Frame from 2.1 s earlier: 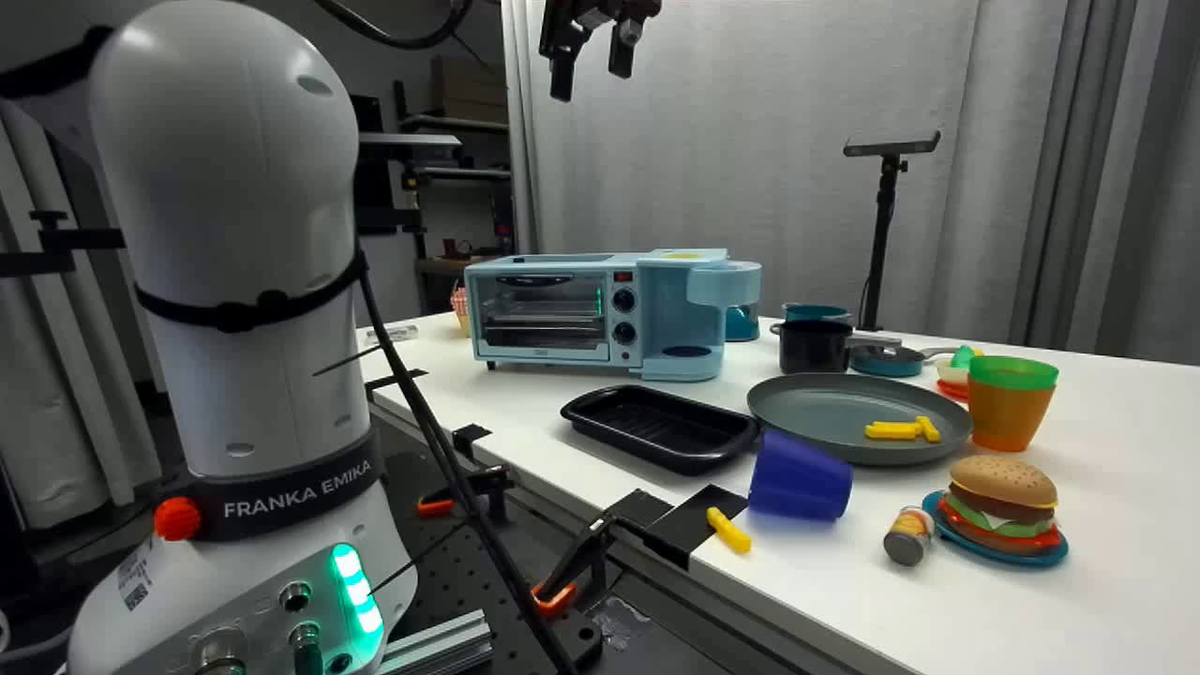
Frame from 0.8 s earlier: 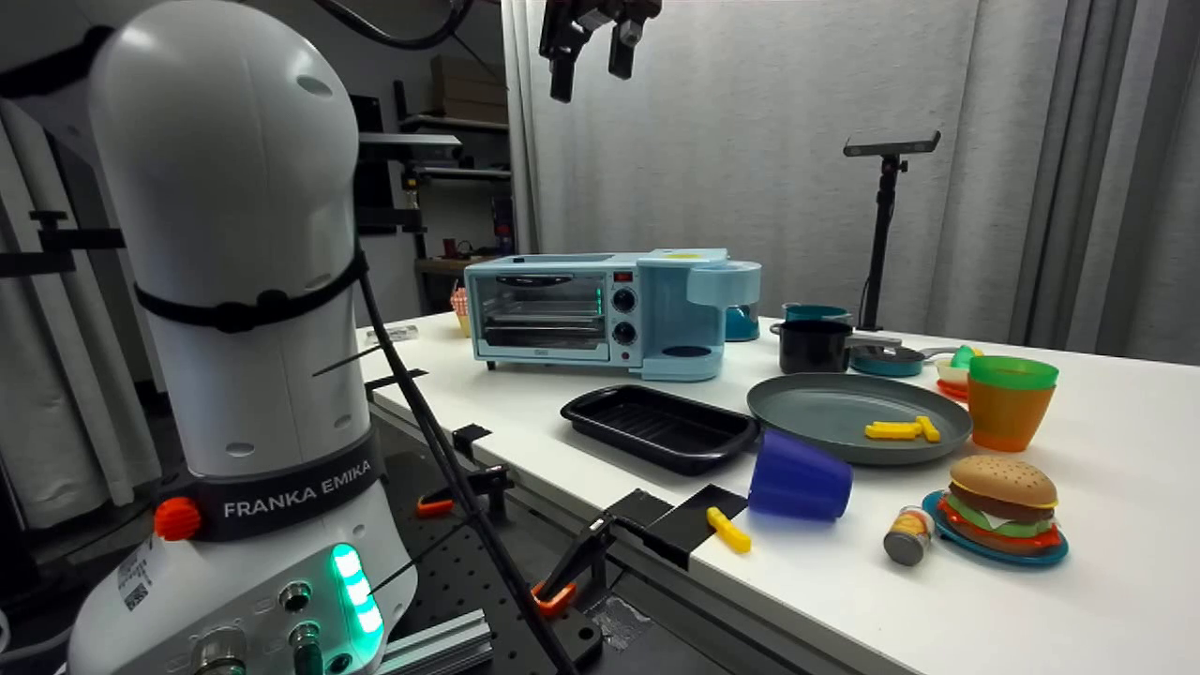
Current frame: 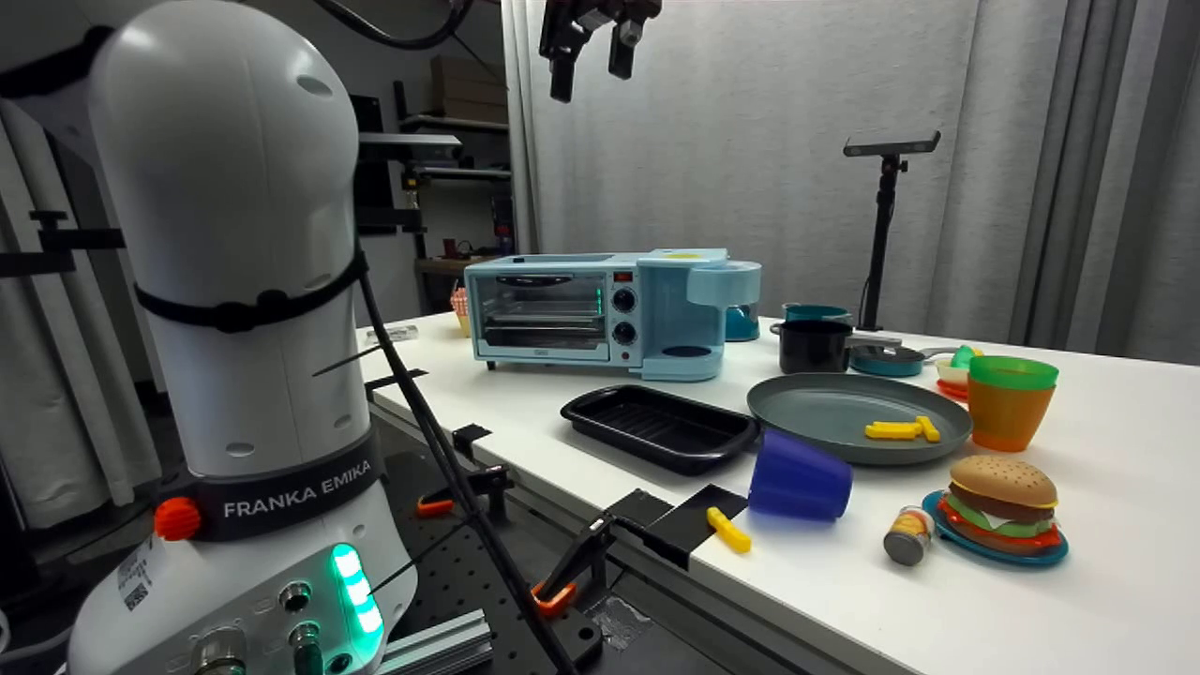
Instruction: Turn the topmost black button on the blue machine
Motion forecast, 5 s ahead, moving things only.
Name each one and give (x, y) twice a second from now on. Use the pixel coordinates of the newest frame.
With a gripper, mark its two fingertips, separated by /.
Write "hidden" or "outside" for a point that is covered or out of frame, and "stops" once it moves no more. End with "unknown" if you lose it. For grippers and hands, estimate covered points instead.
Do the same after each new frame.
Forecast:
gripper: (622, 73)/(567, 99) (623, 79)/(568, 104) (624, 91)/(568, 115) (624, 130)/(571, 148) (601, 177)/(579, 182) (580, 203)/(580, 203) (580, 229)/(579, 229) (596, 241)/(596, 241) (609, 245)/(609, 245) (620, 259)/(619, 259) (627, 272)/(626, 272)

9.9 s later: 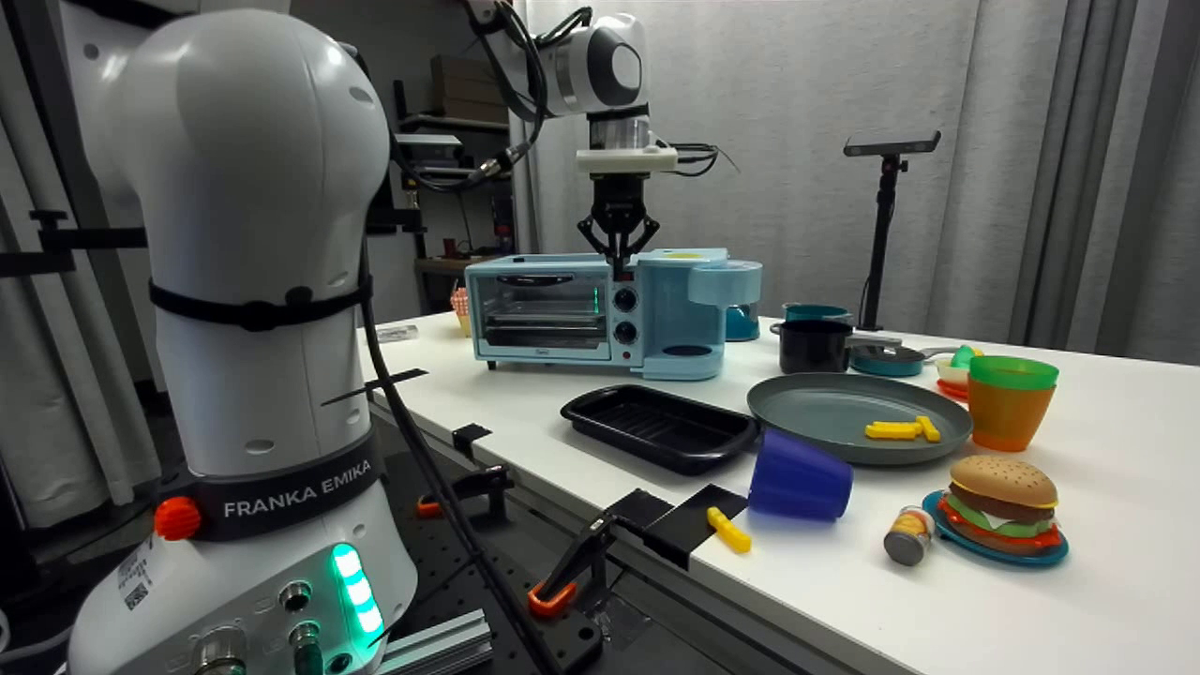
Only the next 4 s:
gripper: (619, 281)/(619, 281) (634, 284)/(634, 284) (638, 264)/(637, 264) (642, 243)/(642, 243) (653, 233)/(628, 236) (668, 216)/(608, 224) (667, 204)/(605, 214) stops

